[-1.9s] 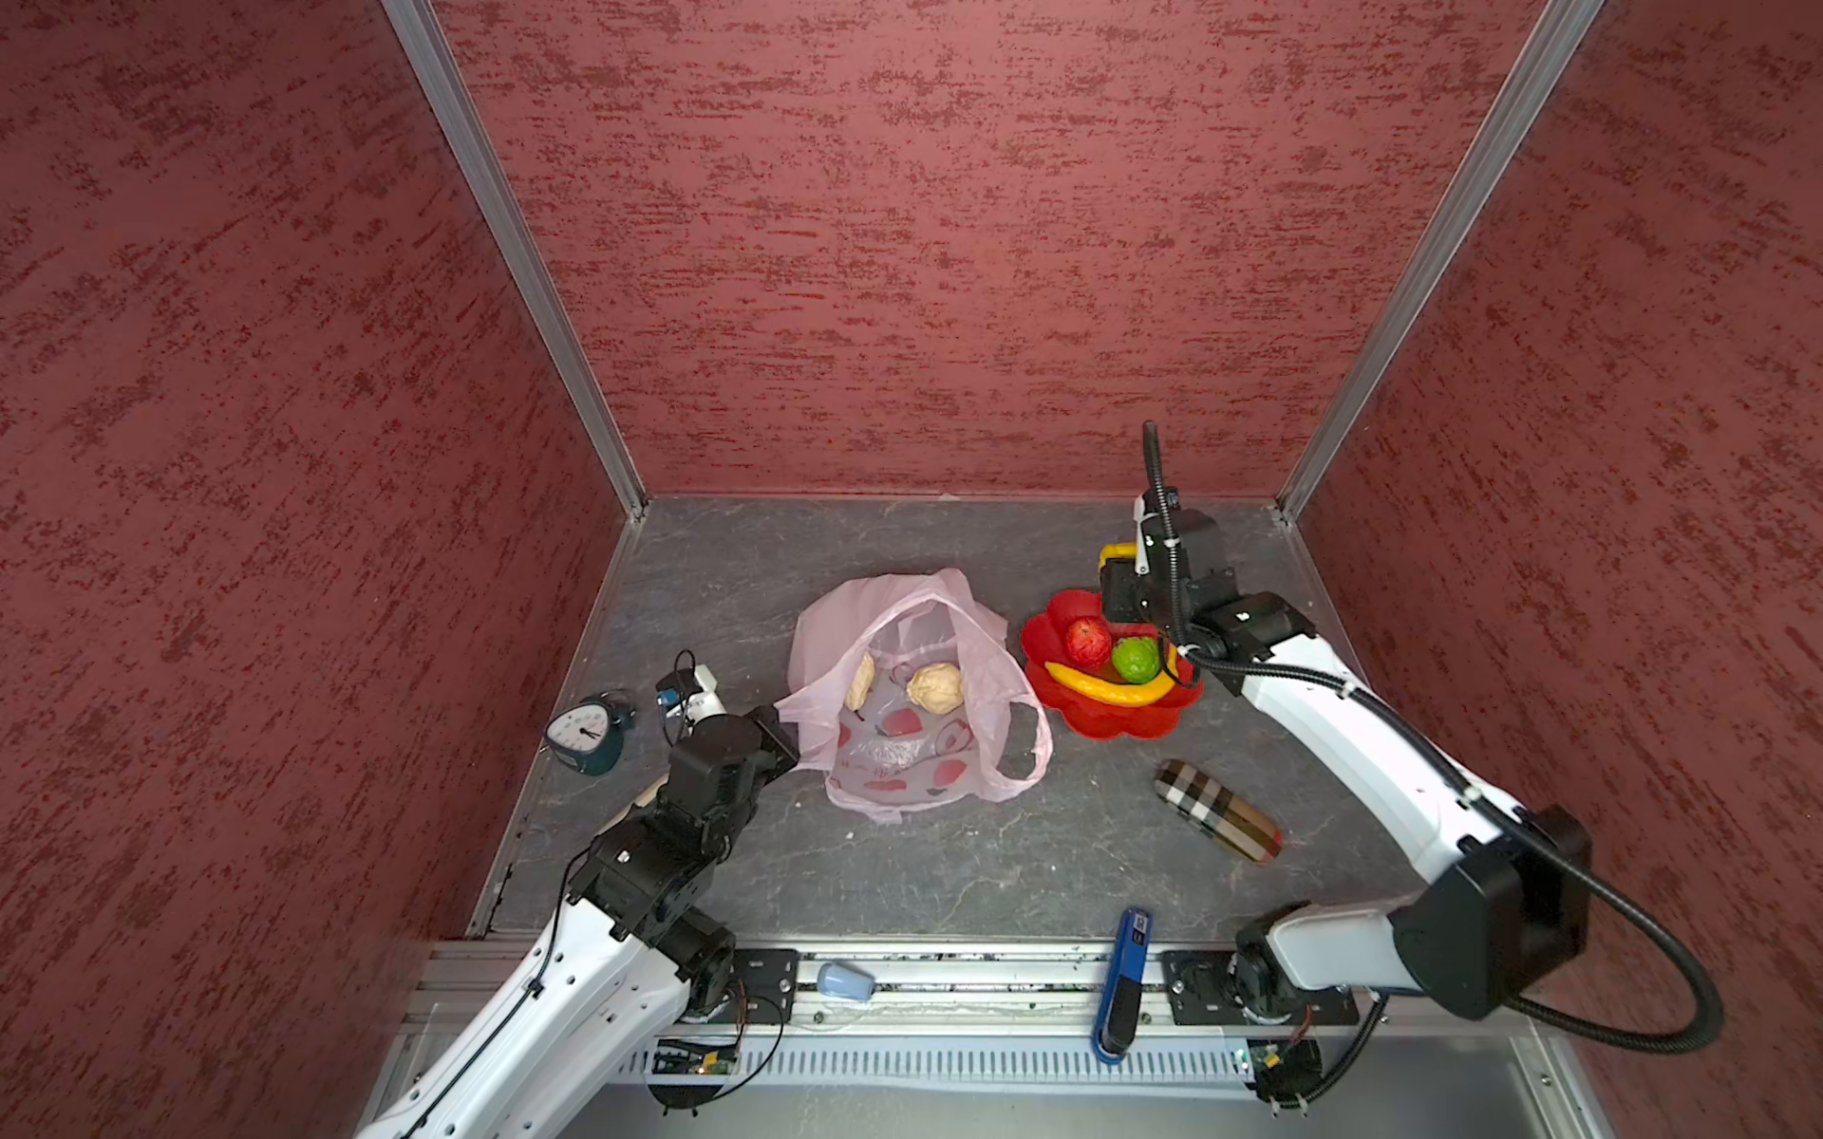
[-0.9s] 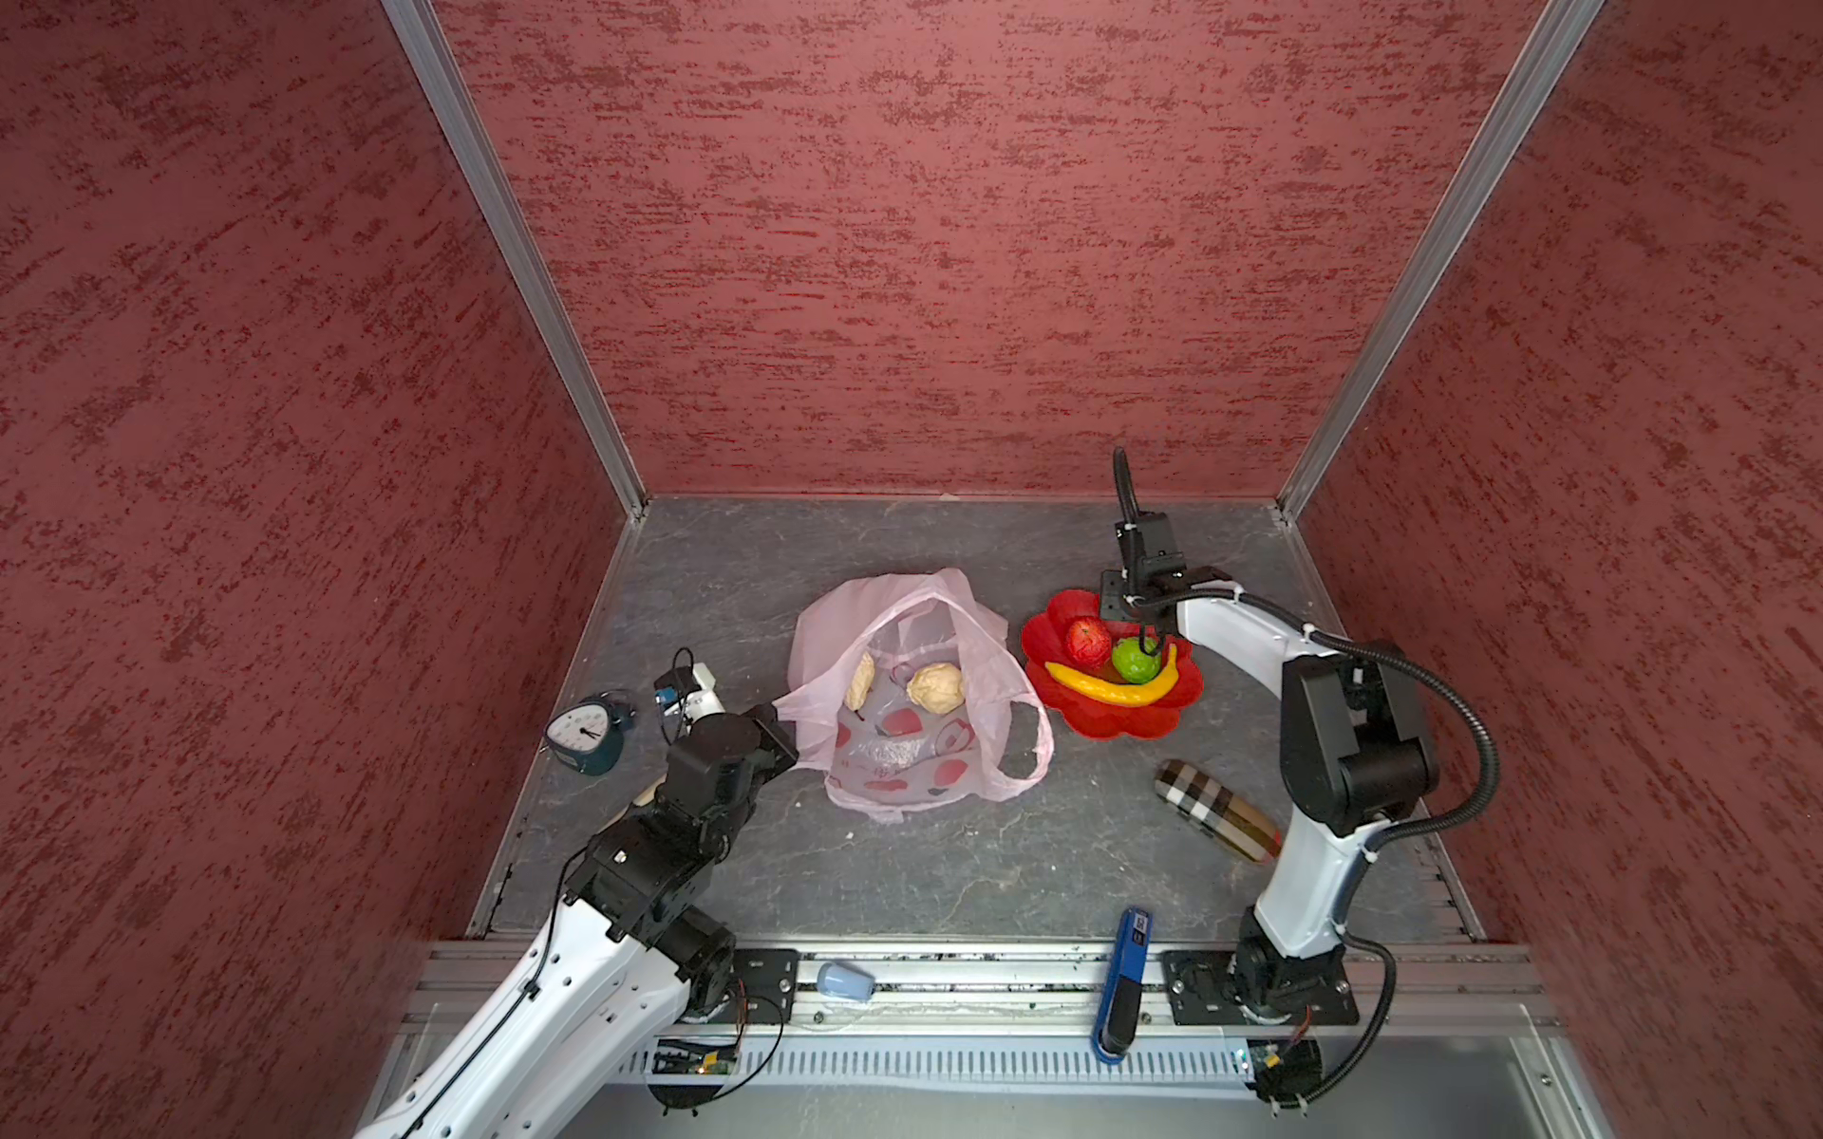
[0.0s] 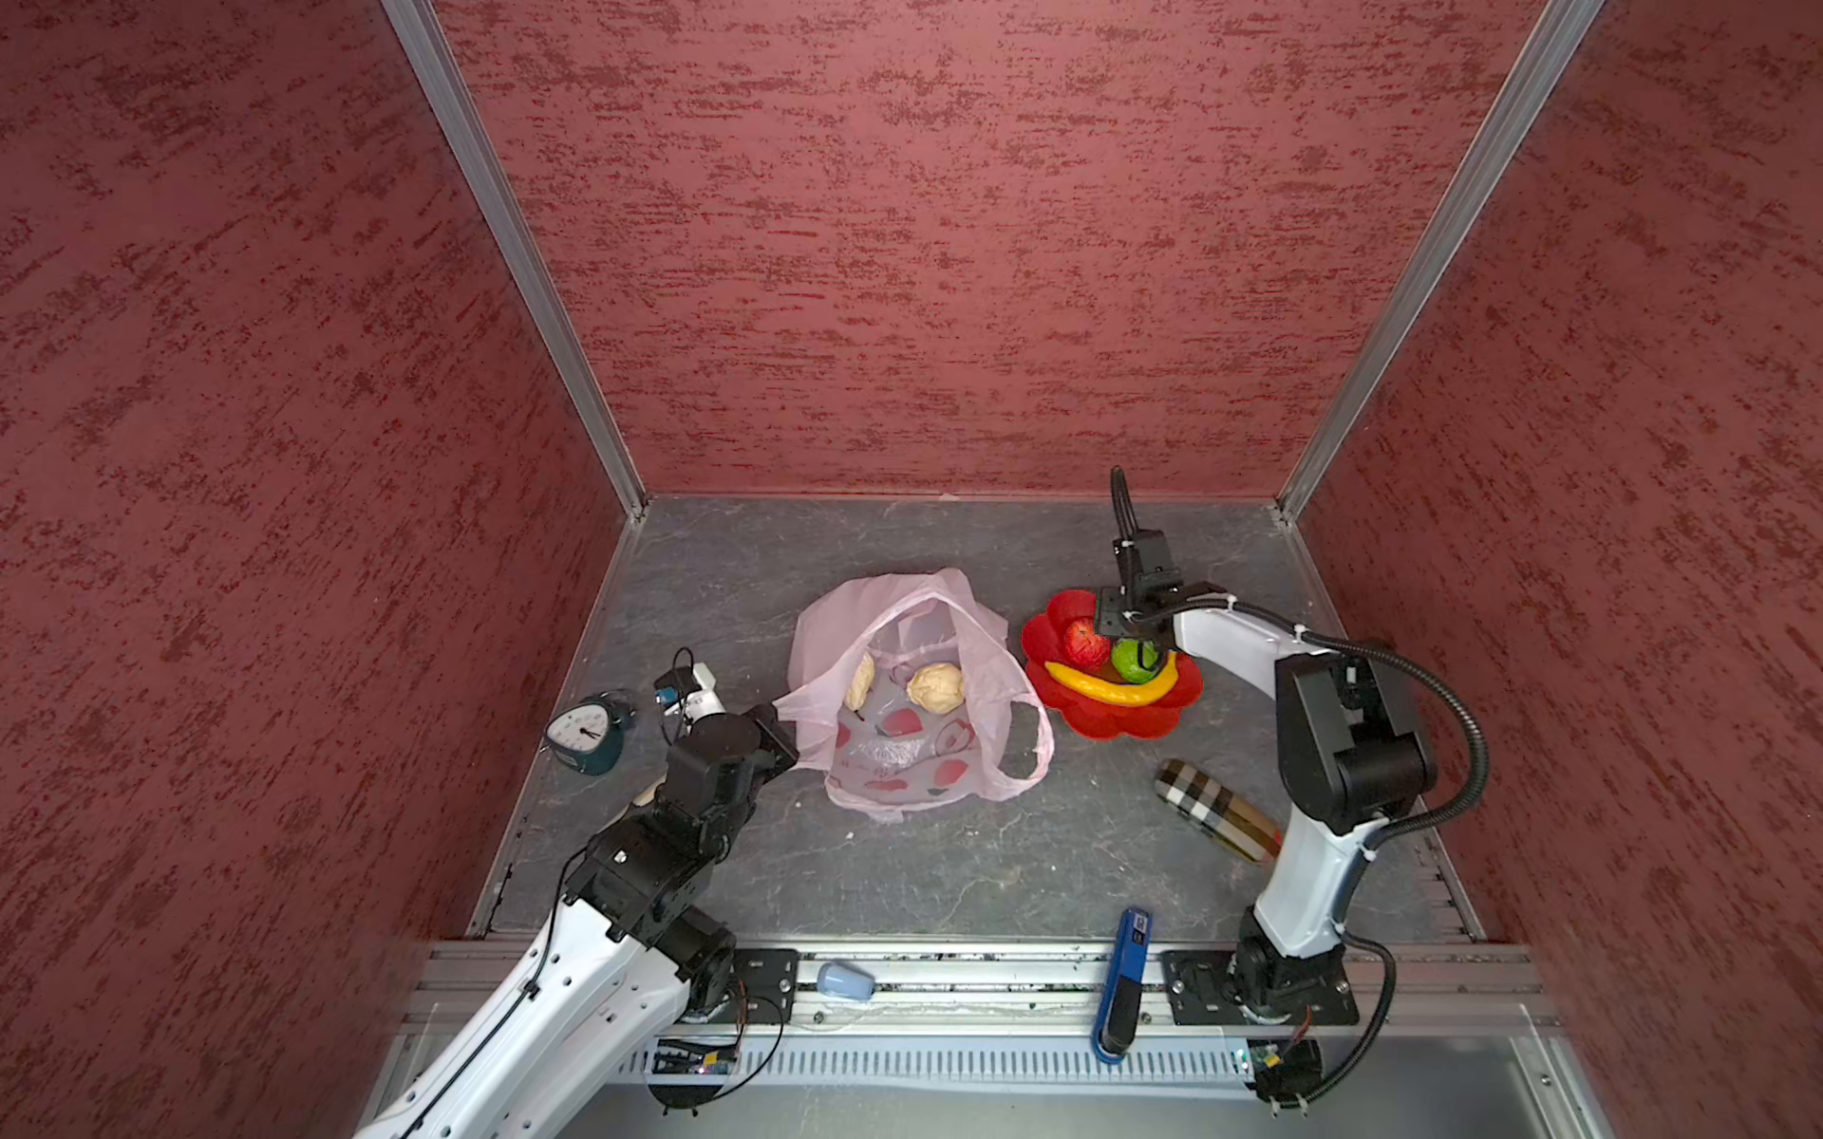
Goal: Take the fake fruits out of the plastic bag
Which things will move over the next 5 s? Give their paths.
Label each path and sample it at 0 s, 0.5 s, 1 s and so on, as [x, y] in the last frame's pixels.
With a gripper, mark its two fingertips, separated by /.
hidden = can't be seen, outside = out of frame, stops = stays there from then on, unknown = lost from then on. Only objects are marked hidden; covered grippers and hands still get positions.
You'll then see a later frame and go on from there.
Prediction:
robot's right gripper: [1106, 612]/[1147, 615] [1101, 610]/[1150, 614] [1098, 587]/[1155, 589] [975, 587]/[1027, 569] [865, 686]/[908, 658] [894, 696]/[934, 673] [900, 694]/[950, 671] [909, 690]/[966, 670] stops

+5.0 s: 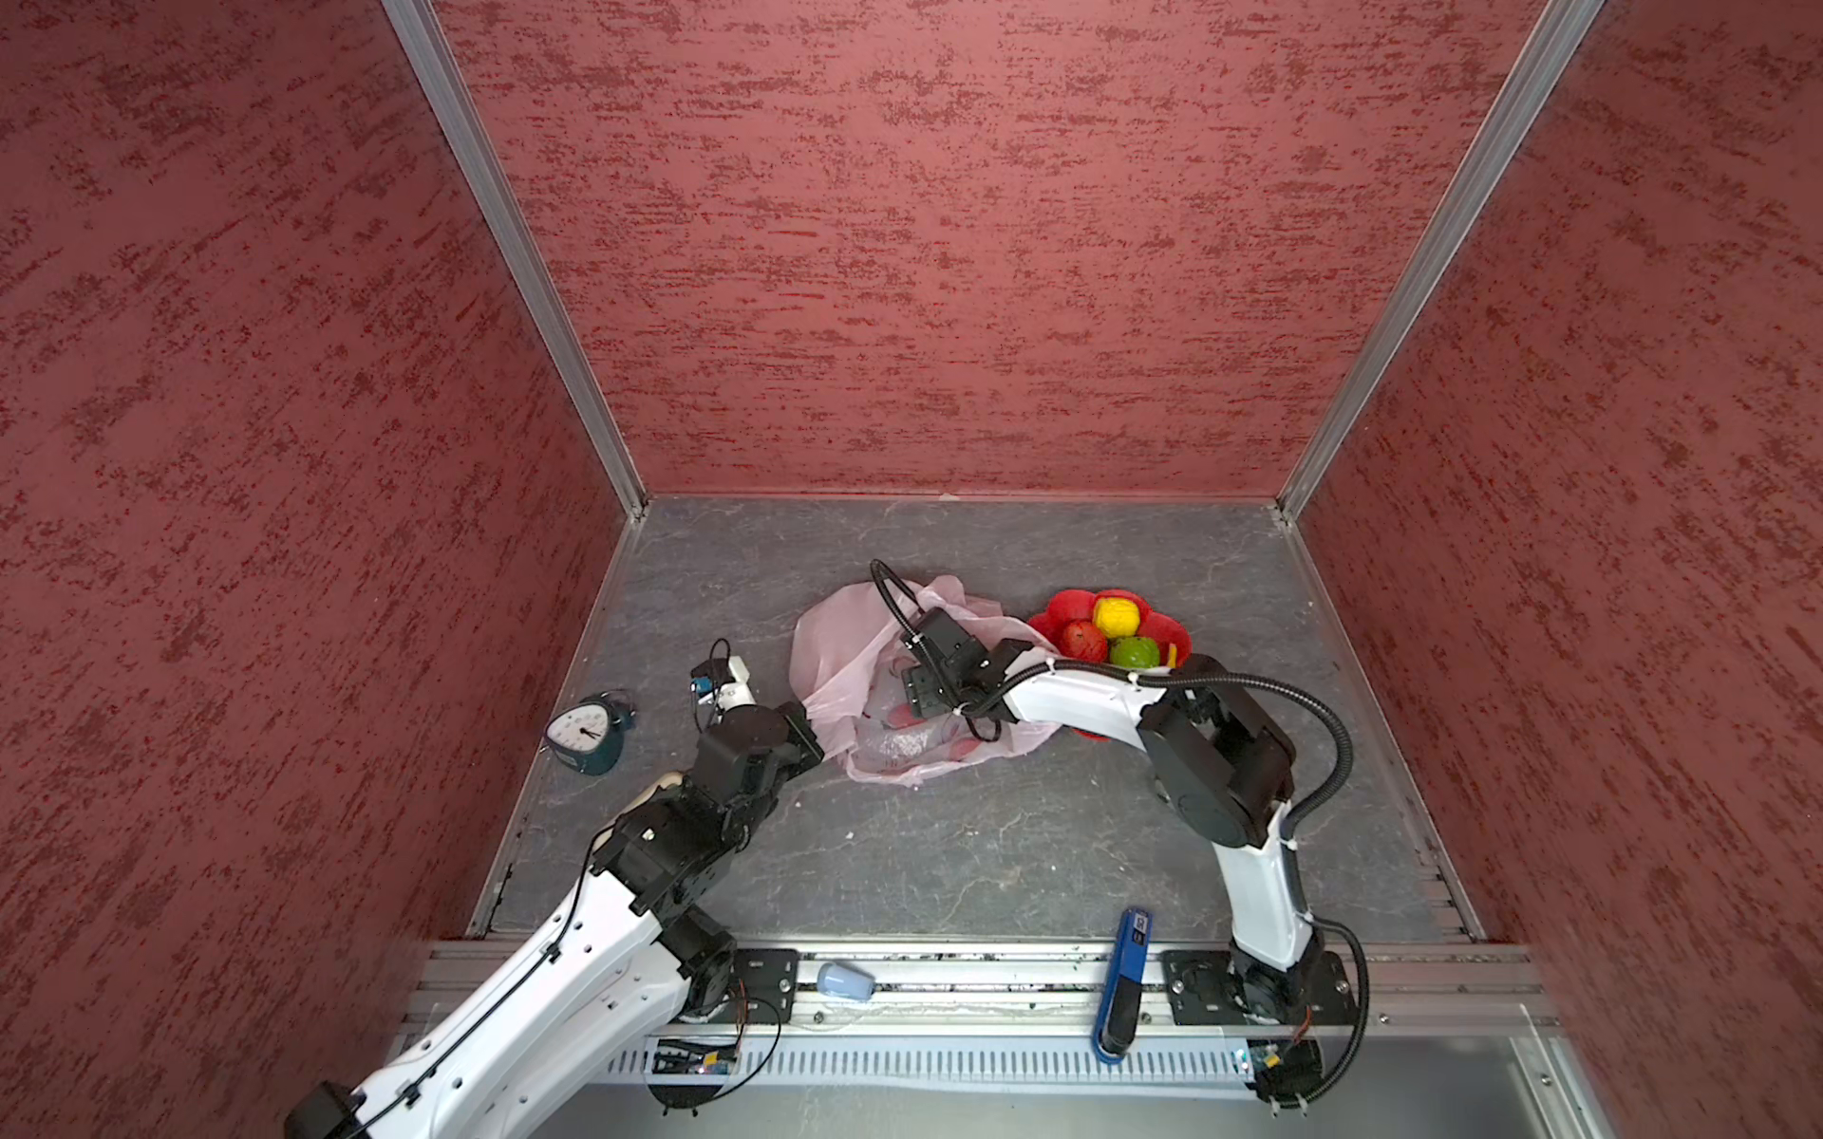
beige lumpy fruit: hidden [914, 666] [900, 672] [914, 669] [988, 572] [1108, 550] [1105, 626] hidden hidden hidden hidden
robot's right gripper: [917, 687]/[961, 673] [909, 676]/[952, 661] [888, 689]/[931, 668] [902, 690]/[944, 665] [971, 592]/[1020, 570] [1086, 560]/[1137, 555] [1090, 635]/[1136, 633] [1065, 674]/[1109, 674] [1060, 690]/[1103, 691] stops

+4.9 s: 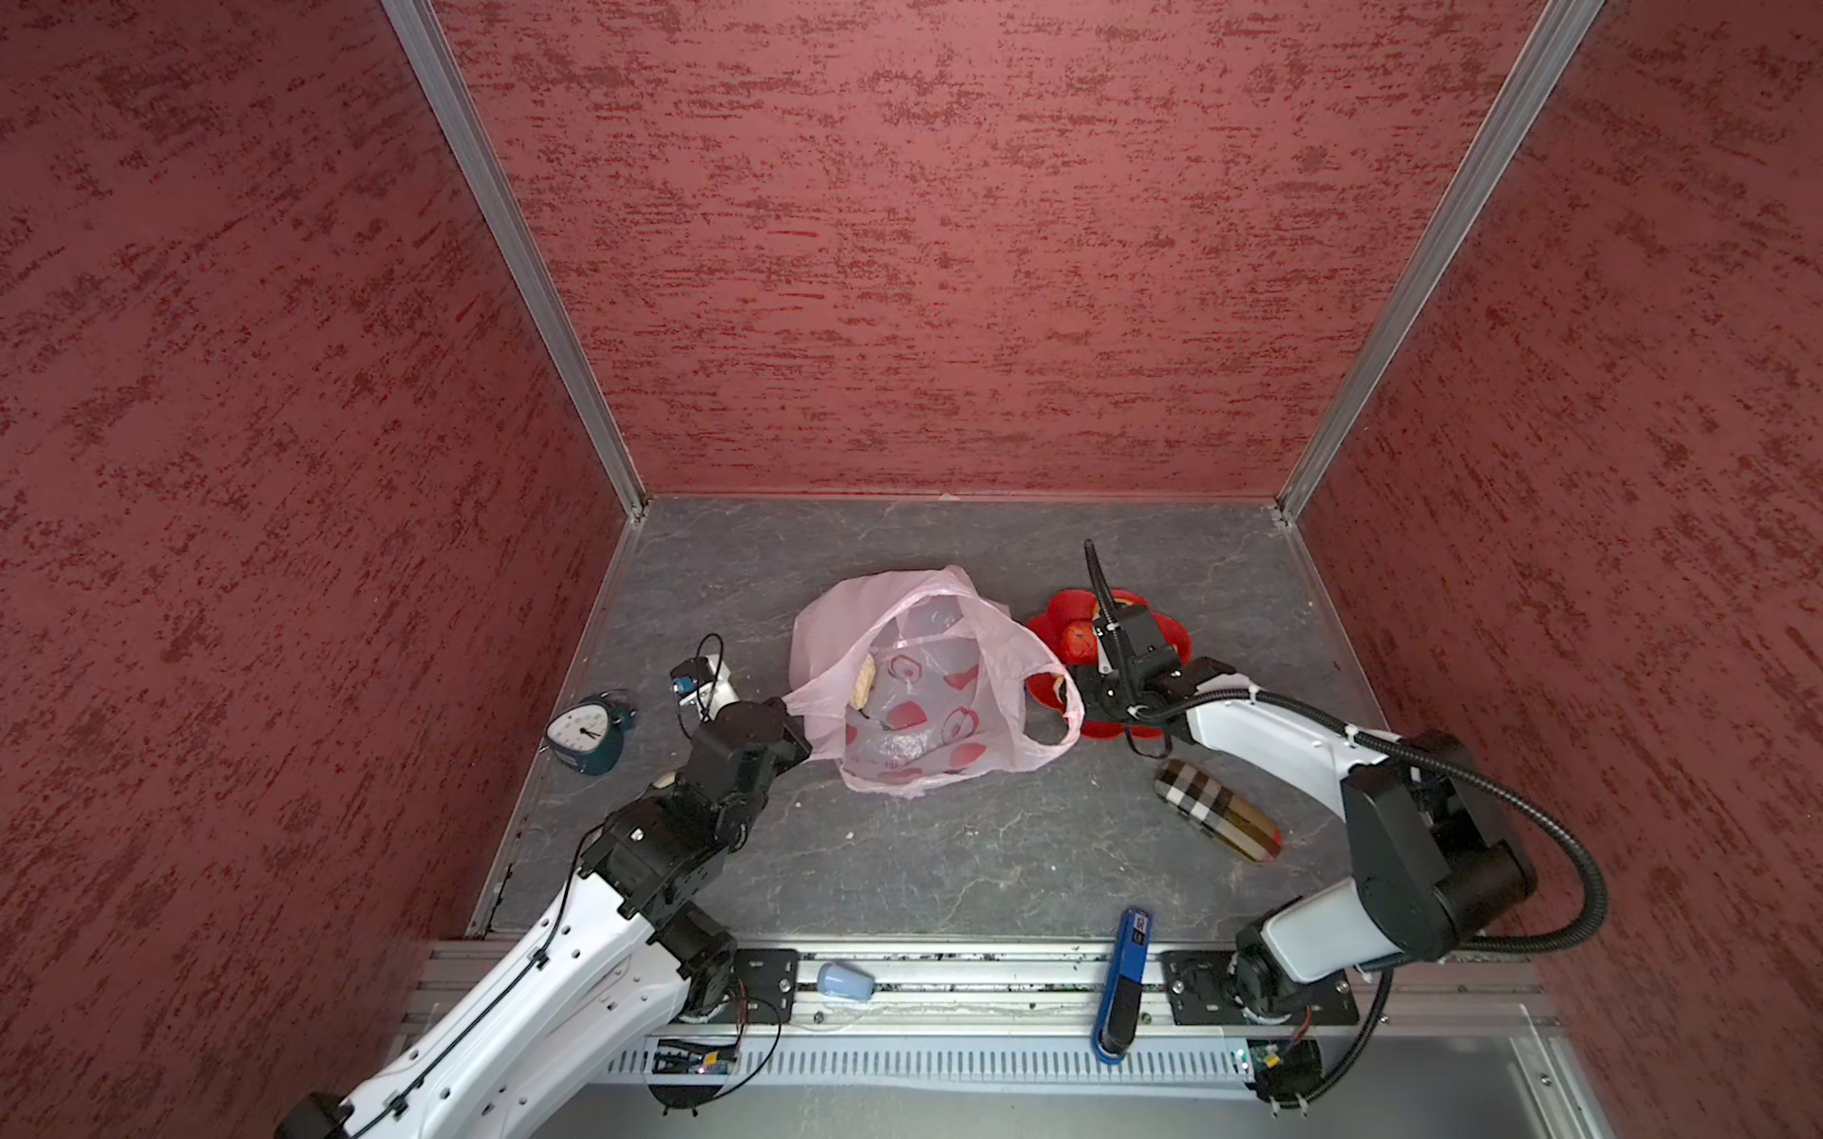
robot's right gripper: [1061, 694]/[1106, 696] [1061, 690]/[1110, 692] [1064, 692]/[1114, 694] [1062, 696]/[1114, 698] [1062, 695]/[1118, 697] [1091, 599]/[1155, 596] [918, 657]/[973, 625] [858, 710]/[903, 680] [846, 717]/[891, 697] [841, 707]/[887, 694] [845, 696]/[891, 680]

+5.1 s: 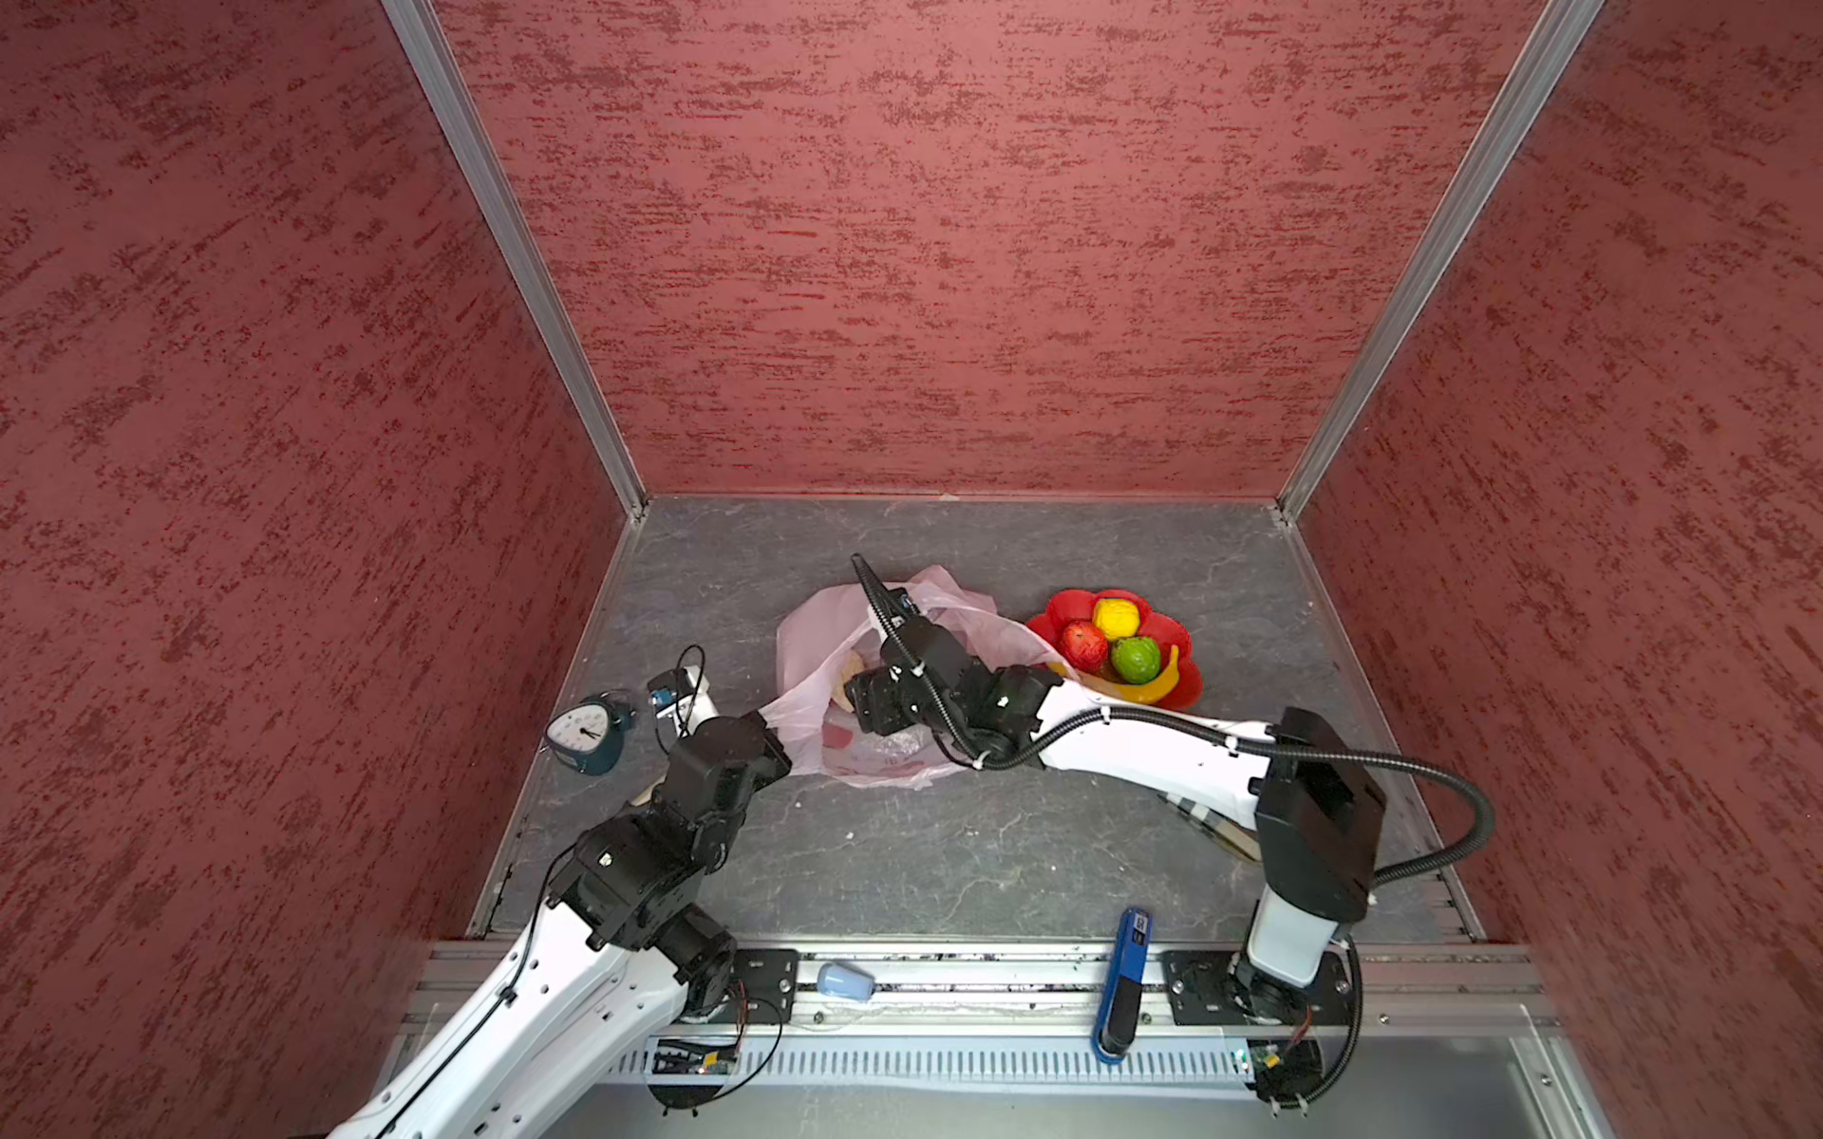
pink plastic bag: [903, 678] [903, 676] [900, 675] [897, 672] [891, 669] [889, 672] [885, 676] [877, 678] stops
robot's left gripper: [758, 716]/[760, 716] [758, 703]/[760, 702] [754, 719]/[756, 718] [769, 728]/[771, 727] [770, 728]/[772, 728] [769, 728]/[771, 728] [769, 730]/[771, 729] [764, 758]/[766, 757] stops
robot's right gripper: [846, 691]/[892, 674] [867, 727]/[901, 712] [829, 718]/[870, 703] [826, 704]/[874, 691] [818, 696]/[865, 685] stops

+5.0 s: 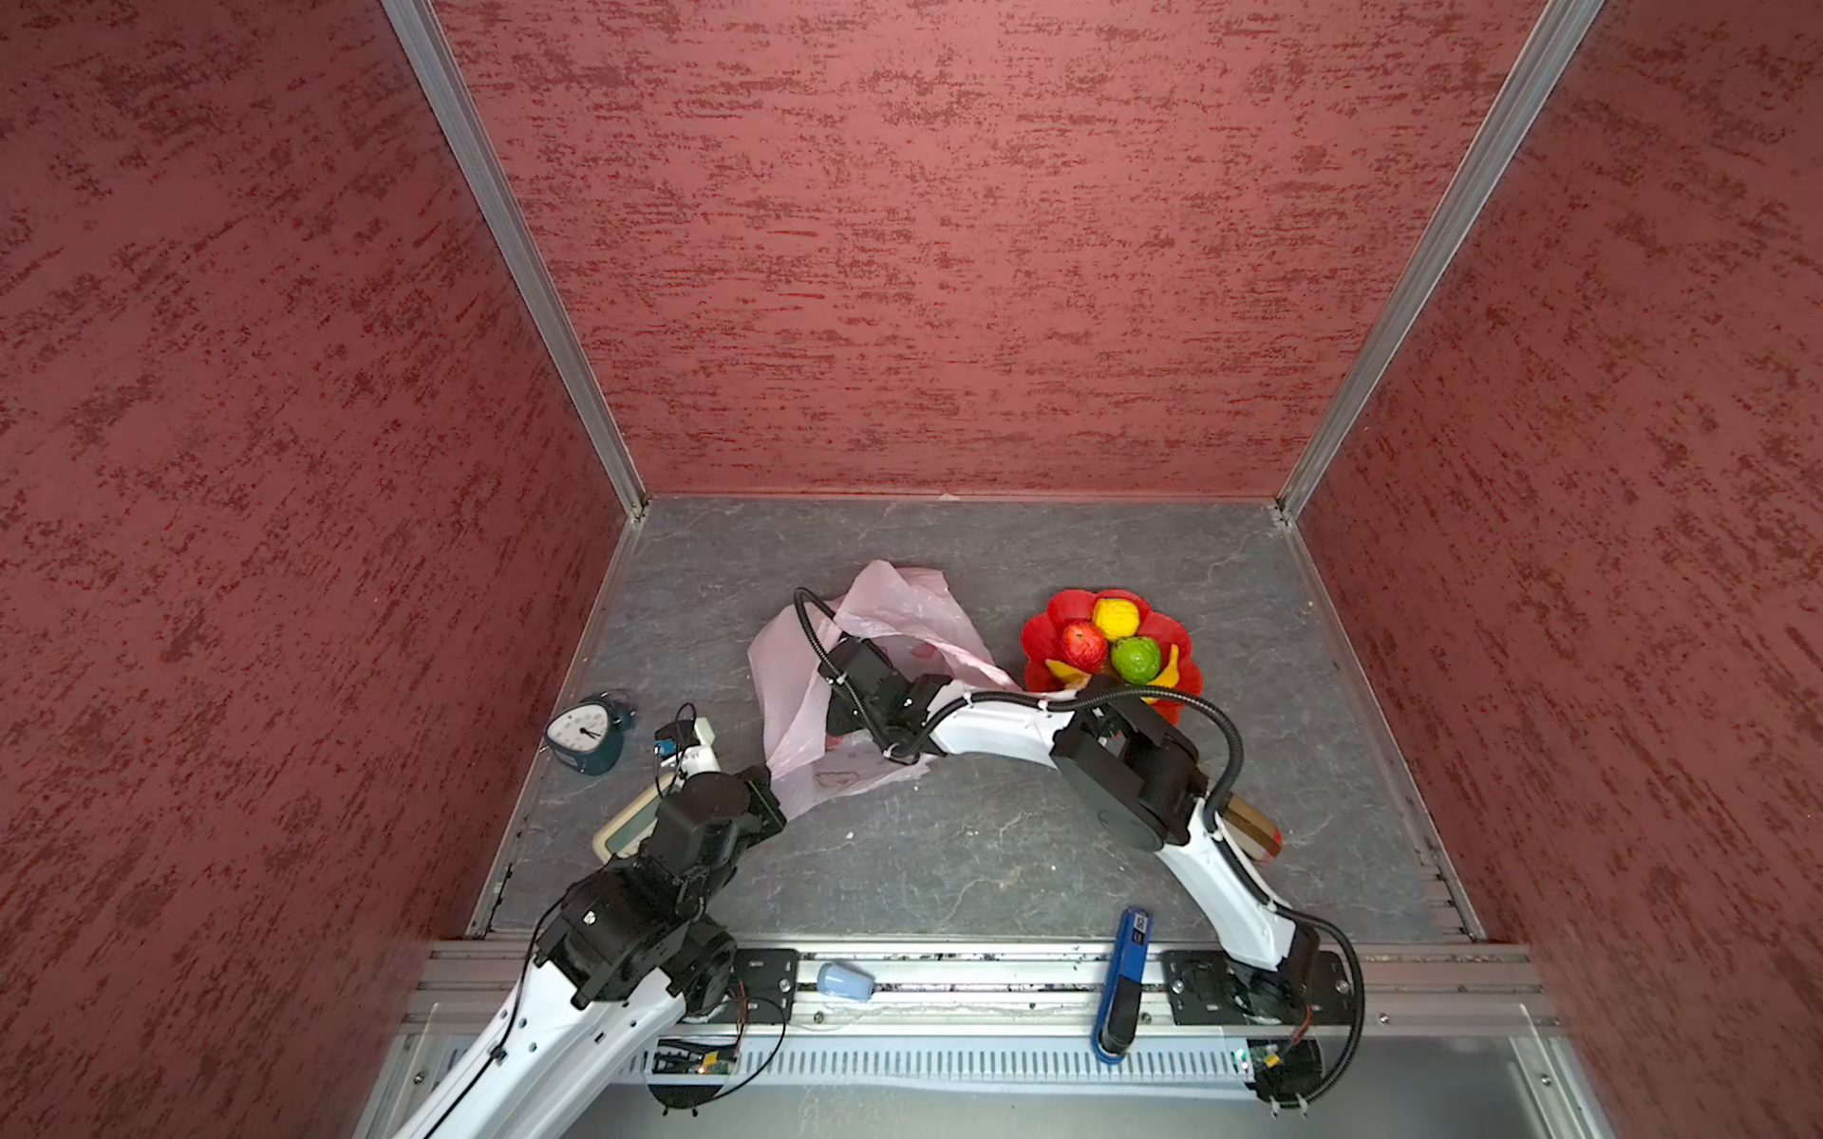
beige lumpy fruit: hidden hidden hidden hidden hidden [835, 675] [837, 671] [840, 666] [851, 676] [868, 665] [906, 614]
robot's left gripper: [767, 771]/[768, 771] [767, 771]/[768, 771] [767, 771]/[768, 770] [765, 769]/[767, 768] [763, 760]/[765, 759] [760, 747]/[762, 746] [760, 734]/[762, 733] [762, 729]/[764, 728] [764, 720]/[766, 719] [776, 708]/[778, 707] [782, 700]/[784, 698]
robot's right gripper: [828, 693]/[855, 686] [825, 688]/[847, 683] [823, 694]/[844, 688] [829, 694]/[840, 692] [831, 696]/[836, 694] [834, 688]/[836, 687] [848, 699]/[850, 698] [850, 677]/[852, 676] [871, 693]/[872, 692] [892, 669]/[893, 668] [929, 653]/[931, 652]

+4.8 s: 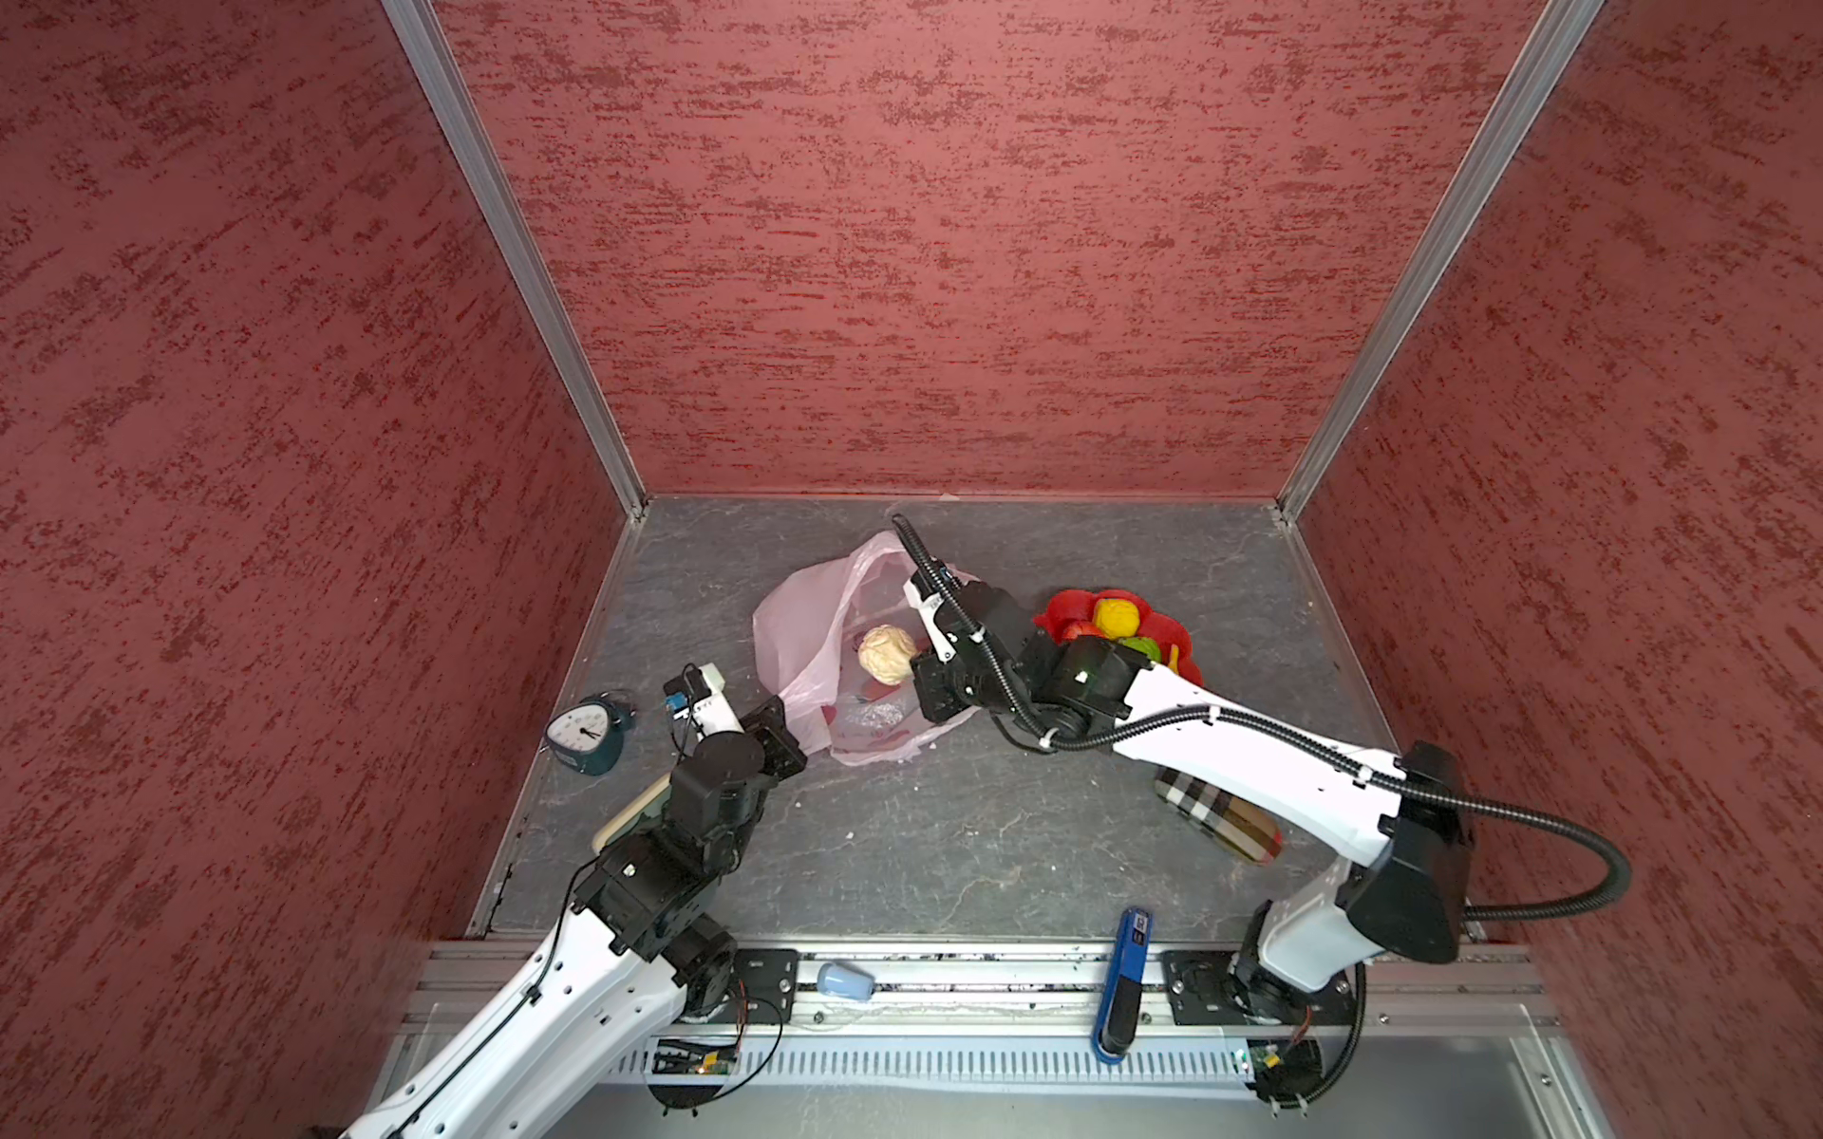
beige lumpy fruit: [886, 652] [936, 558] [1023, 522] [1108, 564] [1109, 592] [1111, 621] [1113, 636] [1115, 644] stops
robot's right gripper: [915, 663]/[917, 662] [941, 597]/[943, 595] [1065, 517]/[1067, 516] [1136, 599]/[1138, 598] [1133, 637]/[1135, 637] [1126, 647]/[1128, 647] [1127, 663]/[1129, 663] [1128, 674]/[1129, 675] stops

